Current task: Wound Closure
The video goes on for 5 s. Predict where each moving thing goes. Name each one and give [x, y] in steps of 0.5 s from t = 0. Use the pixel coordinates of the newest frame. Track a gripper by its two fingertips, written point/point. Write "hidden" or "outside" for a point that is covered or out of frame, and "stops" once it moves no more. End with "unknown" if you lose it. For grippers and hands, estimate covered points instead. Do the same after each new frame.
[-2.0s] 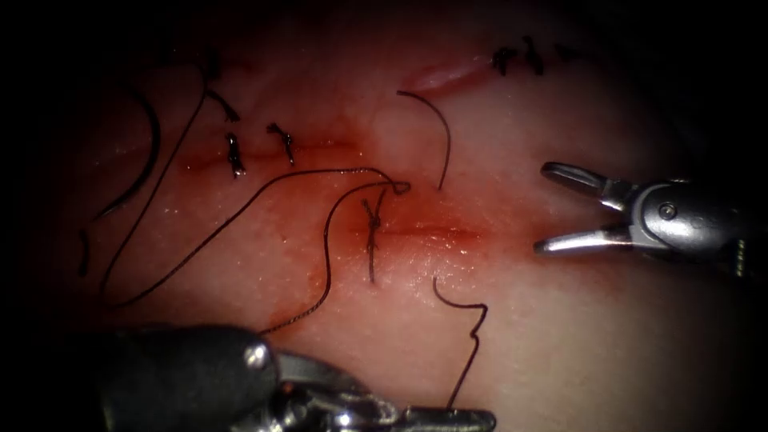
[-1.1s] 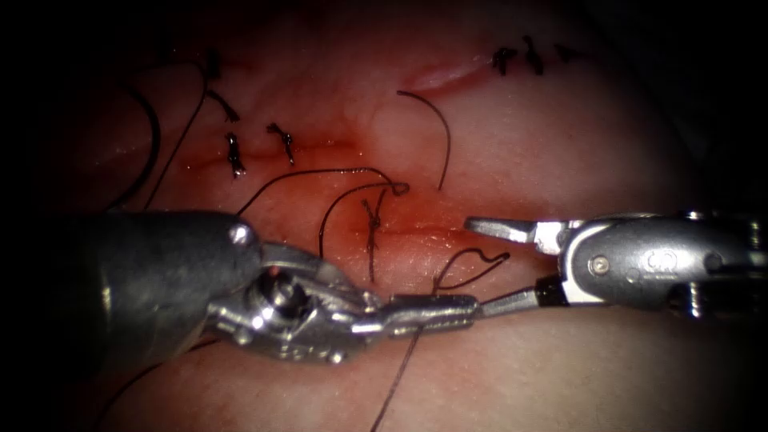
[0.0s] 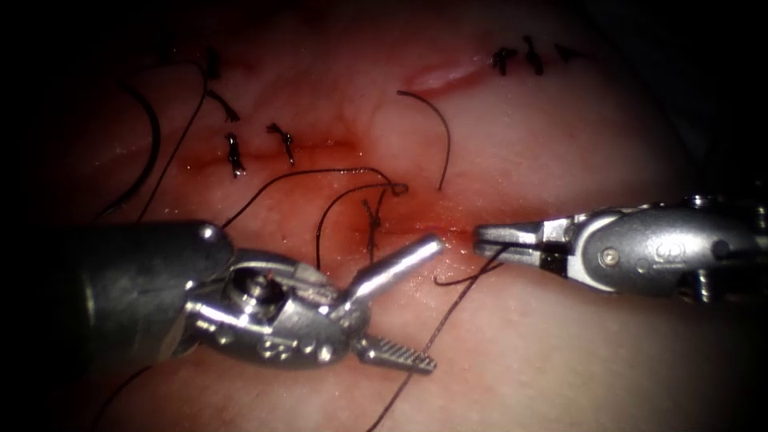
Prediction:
black suture thread: [320, 230] [317, 232] [324, 231] [321, 236] [300, 228] [284, 207] [287, 212] [280, 220] [285, 241] [274, 226] [260, 220]
left gripper: [440, 244]/[433, 366] [433, 341]/[414, 419] [431, 378]/[422, 415] [406, 368]/[403, 382] [331, 284]/[330, 298] [278, 235]/[278, 249] [302, 238]/[302, 250] [345, 233]/[346, 245] [391, 278]/[389, 290] [383, 240]/[383, 254] [392, 173]/[392, 188]
right gripper: [476, 233]/[476, 247] [494, 190]/[494, 204] [492, 188]/[492, 202] [492, 200]/[492, 217] [544, 199]/[545, 249] [589, 170]/[589, 223] [471, 184]/[470, 196] [390, 193]/[389, 207] [372, 129]/[361, 194] [371, 171]/[364, 244] [360, 236]/[367, 308]

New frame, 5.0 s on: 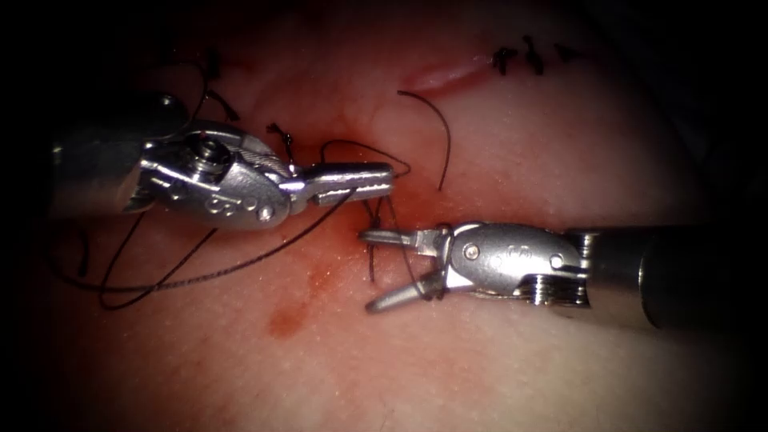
black suture thread: [260, 220] [263, 208] [268, 206] [271, 202] [274, 199] [276, 193] [272, 192] [268, 199] [266, 185] [270, 174] [280, 170]
left gripper: [392, 173]/[392, 188] [396, 160]/[396, 173] [388, 203]/[388, 215] [399, 203]/[399, 215] [415, 194]/[414, 206] [430, 181]/[428, 193] [416, 178]/[415, 190] [404, 176]/[402, 189] [412, 106]/[410, 118] [416, 64]/[415, 76] outside
right gripper: [360, 236]/[367, 308] [354, 247]/[370, 323] [386, 198]/[391, 266] [406, 158]/[395, 217] [422, 120]/[396, 170] [437, 86]/[396, 128] [421, 100]/[395, 126] [423, 169]/[416, 177] [431, 232]/[422, 240] [428, 281]/[418, 288] [416, 306]/[402, 318]

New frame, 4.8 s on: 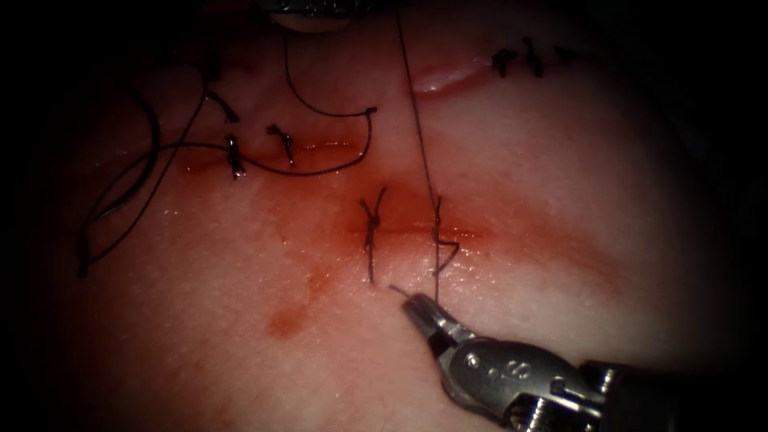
black suture thread: [278, 169] [283, 171] [287, 173] [287, 181] [283, 197] [275, 206] [268, 212] [268, 210] [267, 214] [267, 224] [267, 234]
left gripper: outside outside outside outside [358, 156]/[360, 169] [352, 205]/[353, 219] [352, 253]/[352, 267] [376, 250]/[374, 261] [388, 266]/[387, 276] [381, 304]/[380, 314] [373, 342]/[372, 352]
right gripper: [416, 298]/[406, 305] [416, 317]/[396, 338] [416, 337]/[387, 370] [433, 325]/[406, 359] [476, 263]/[466, 283] [433, 212]/[427, 227] [371, 181]/[368, 195] [343, 230]/[344, 244] [378, 308]/[385, 321] [387, 294]/[394, 307] [397, 280]/[403, 292]

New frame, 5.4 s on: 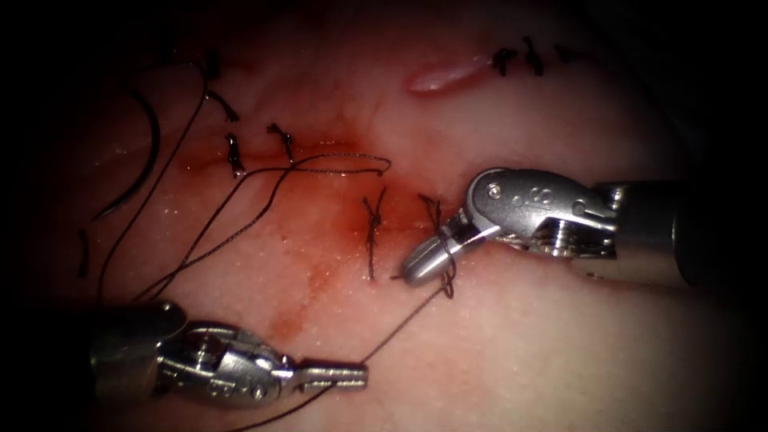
black suture thread: [266, 242] [275, 259] [283, 262] [285, 261] [284, 258] [277, 242] [273, 212] [275, 187] [277, 161] [272, 158] [270, 155]
left gripper: [367, 372]/[366, 383] outside outside outside outside outside [393, 264]/[389, 285] [441, 167]/[436, 187] [490, 71]/[484, 90] [453, 68]/[450, 85] [430, 96]/[426, 109]
right gripper: [404, 269]/[410, 281] [446, 195]/[453, 206] [447, 154]/[453, 165] [449, 133]/[459, 158] [455, 121]/[471, 169] [506, 104]/[518, 167] [515, 107]/[517, 159] [451, 127]/[452, 157] [388, 146]/[386, 156] [355, 170]/[354, 182] [347, 174]/[345, 190]

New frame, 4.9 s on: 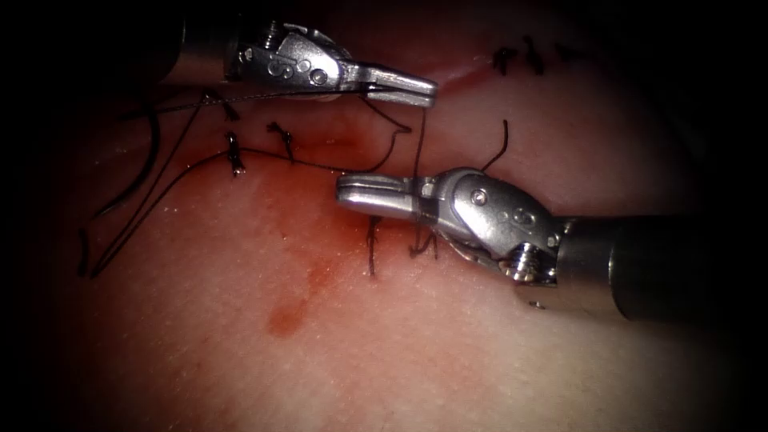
black suture thread: [270, 156] [270, 152] [271, 179] [281, 179] [283, 179] [282, 180] [272, 175] stops
left gripper: [436, 88]/[432, 102] [406, 127]/[401, 139] [438, 210]/[434, 223] [474, 190]/[472, 203] [478, 191]/[474, 204] [482, 196]/[479, 209] [440, 177]/[437, 189] [416, 144]/[413, 155] [419, 89]/[418, 99] [423, 34]/[422, 43] [431, 24]/[429, 32]
right gripper: [338, 181]/[337, 196] [383, 143]/[378, 167] [438, 116]/[424, 131] [509, 149]/[474, 166] [500, 160]/[475, 166] [481, 144]/[458, 148] [450, 164]/[436, 169] [427, 189]/[419, 195] [417, 220]/[411, 228] [407, 250]/[403, 261] [414, 270]/[410, 281]

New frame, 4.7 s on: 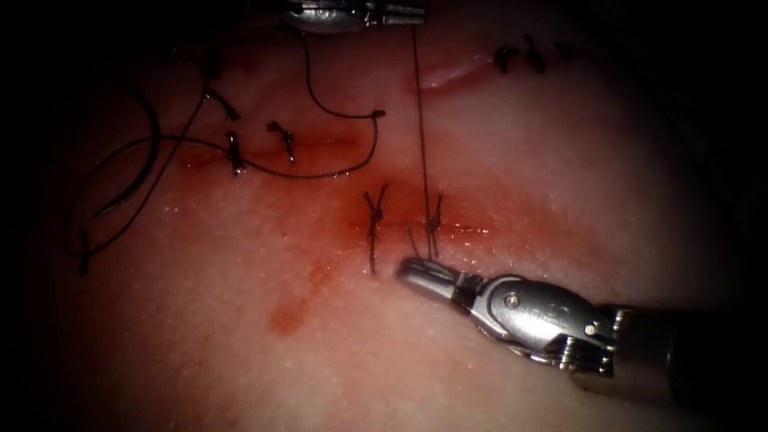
black suture thread: [269, 169] [274, 170] [278, 171] [283, 172] [283, 171] [283, 169] [282, 168] [276, 167] [277, 167] [276, 156] [274, 139]
left gripper: [425, 12]/[424, 20] [434, 31]/[433, 40] [414, 16]/[413, 26] [405, 2]/[405, 13] [420, 3]/[420, 14] [424, 3]/[424, 18] [425, 3]/[426, 19] [418, 0]/[420, 13] [425, 0]/[426, 13] [435, 2]/[436, 18] [442, 4]/[442, 20]
right gripper: [403, 263]/[400, 274] [421, 275]/[416, 286] [450, 275]/[436, 316] [495, 277]/[476, 350] [506, 247]/[492, 319] [492, 188]/[479, 258] [468, 141]/[456, 209] [416, 146]/[402, 207] [394, 154]/[378, 218] [378, 163]/[368, 206] [366, 178]/[364, 188]

